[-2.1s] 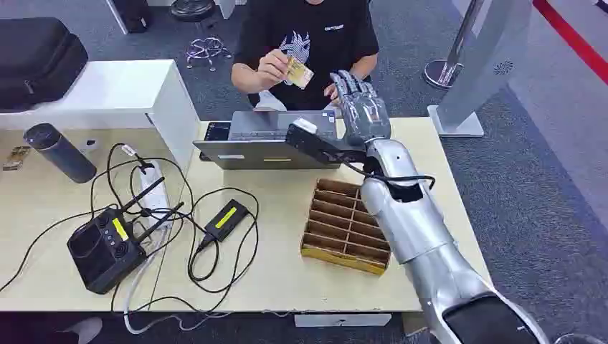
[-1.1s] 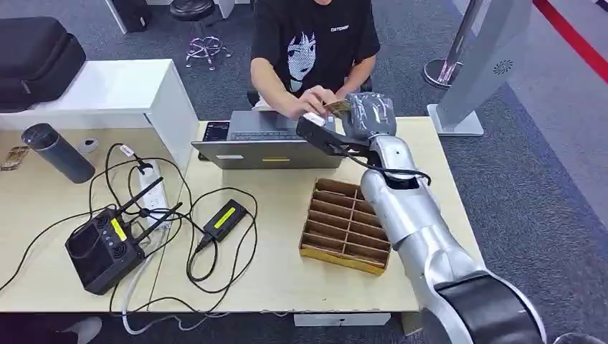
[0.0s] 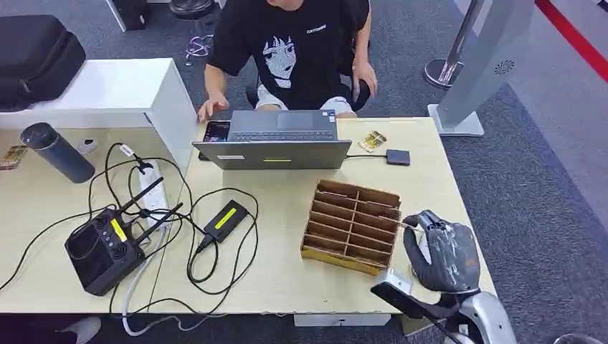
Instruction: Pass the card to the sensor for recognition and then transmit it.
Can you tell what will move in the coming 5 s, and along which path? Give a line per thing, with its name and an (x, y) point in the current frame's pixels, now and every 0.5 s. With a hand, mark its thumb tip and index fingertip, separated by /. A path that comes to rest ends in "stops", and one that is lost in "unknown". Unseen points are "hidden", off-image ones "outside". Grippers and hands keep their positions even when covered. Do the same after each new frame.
yellow printed card: (399, 222) (414, 255) (425, 255) (420, 244) (375, 200) (302, 127) (278, 121) (279, 100) (284, 68) (306, 75) (351, 83)
robot hand: (409, 229)/(406, 220) (424, 260)/(422, 250) (427, 260)/(430, 247) (423, 249)/(425, 237) (380, 205)/(380, 191) (309, 132)/(306, 116) (282, 126)/(278, 111) (285, 147)/(273, 118) (293, 177)/(270, 126) (305, 256)/(303, 185) (325, 295)/(323, 231)
human hand on the left: (211, 115)/(200, 120) (259, 89)/(253, 99) (259, 96)/(256, 105) (258, 92)/(254, 103) (265, 79)/(263, 83) (276, 61)/(277, 54) (265, 105)/(265, 113) (266, 97)/(267, 107) (276, 69)/(274, 75) (302, 75)/(295, 80) (293, 94)/(295, 103)
human hand on the right: (356, 89)/(371, 94) (356, 80)/(366, 91) (358, 81)/(369, 92) (357, 81)/(366, 91) (355, 76)/(365, 86) (354, 74)/(364, 83) (356, 78)/(366, 87) (360, 77)/(370, 87) (365, 73)/(375, 86) (311, 65)/(308, 80) (351, 76)/(351, 90)

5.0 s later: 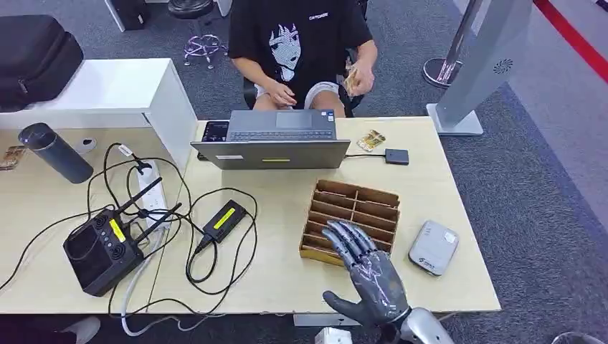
yellow printed card: (351, 83) (374, 138) stops
robot hand: (325, 295)/(323, 231) (333, 297)/(325, 244) (348, 286)/(342, 236) (368, 277)/(367, 227) (368, 276)/(369, 224) (356, 279)/(357, 227) (350, 275)/(352, 240) (349, 270)/(349, 252) (347, 260)/(346, 240) (345, 246)/(347, 212) (349, 277)/(352, 228)
human hand on the left: (293, 94)/(295, 103) (294, 95)/(296, 105) (234, 108)/(231, 116) (237, 96)/(235, 102) outside outside outside outside outside outside outside
human hand on the right: (351, 76)/(351, 90) (376, 132)/(385, 140) (386, 109)/(392, 117) (373, 93)/(377, 101) (363, 83)/(366, 91) (361, 80)/(366, 89) (359, 83)/(366, 91) (357, 86)/(366, 94) (357, 87)/(366, 95) (357, 91)/(364, 97) (353, 99)/(359, 105)

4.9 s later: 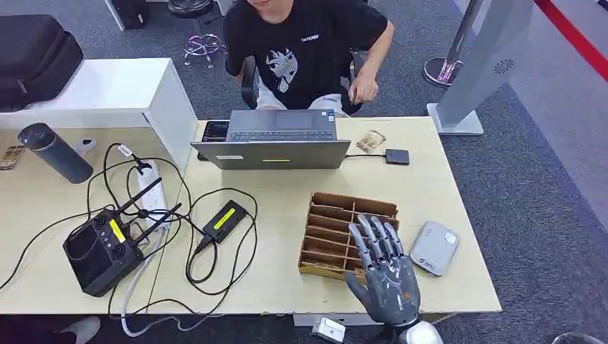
golden brown card: hidden hidden hidden (365, 273) (365, 273) (370, 273) (378, 263) (371, 218) (347, 133) (338, 128) (351, 134)
cardboard box with dividers: (349, 239) (349, 239) (349, 239) (349, 239) (349, 239) (350, 243) (354, 256) stops
robot hand: (348, 274)/(351, 225) (352, 289)/(352, 241) (359, 290)/(357, 242) (365, 290)/(361, 243) (368, 286)/(366, 245) (374, 276)/(372, 264) (384, 260)/(380, 245) (380, 220)/(374, 202) (353, 133)/(351, 114) (351, 136)/(353, 116) (403, 182)/(423, 166)
human hand on the right: (351, 96)/(356, 103) (360, 112)/(371, 117) (358, 105)/(366, 110) (357, 99)/(362, 104) (356, 98)/(361, 104) (356, 99)/(361, 105) (356, 99)/(361, 104) (349, 95)/(358, 102) (327, 76)/(342, 96) (325, 121)/(336, 123) (341, 127)/(352, 132)

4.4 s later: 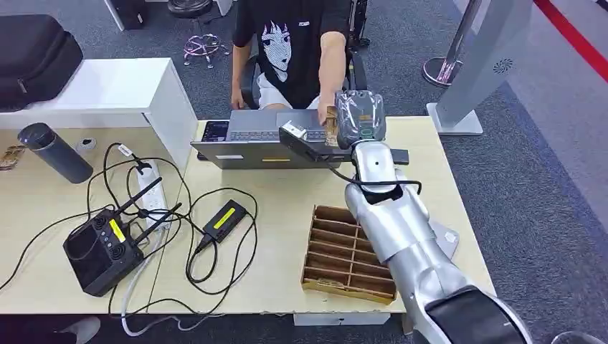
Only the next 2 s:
golden brown card: (335, 127) (348, 133) (361, 138) (372, 143) (374, 143)
robot hand: (341, 127)/(339, 106) (393, 173)/(409, 156) (445, 218)/(479, 206) (486, 255)/(535, 245) outside
human hand on the right: (322, 120)/(333, 122) (338, 126)/(349, 130) (353, 131)/(365, 139) (366, 131)/(377, 140) (367, 105)/(372, 111)

